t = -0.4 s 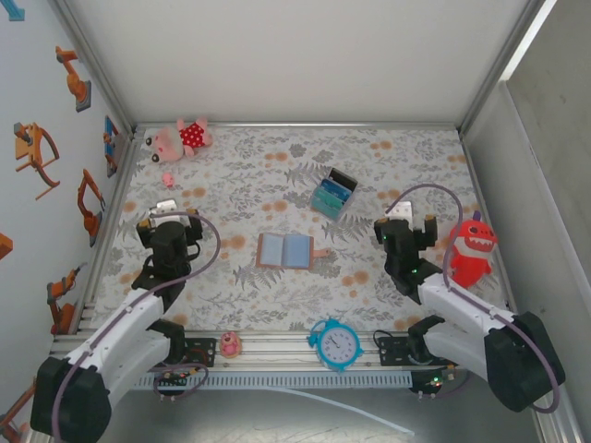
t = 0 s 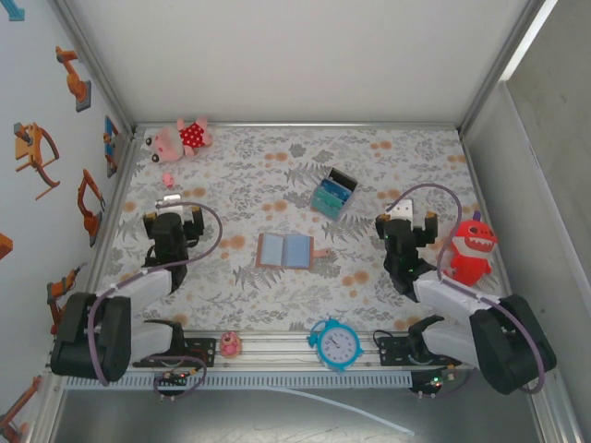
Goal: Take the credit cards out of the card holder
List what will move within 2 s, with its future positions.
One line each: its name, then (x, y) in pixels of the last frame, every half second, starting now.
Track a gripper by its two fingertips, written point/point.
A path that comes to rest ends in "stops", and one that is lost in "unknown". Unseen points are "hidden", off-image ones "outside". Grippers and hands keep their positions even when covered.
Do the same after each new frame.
robot's right gripper: (392, 214)/(427, 214) (404, 208)/(439, 212) (400, 212)/(433, 215) (404, 200)/(436, 204) (401, 203)/(432, 207)

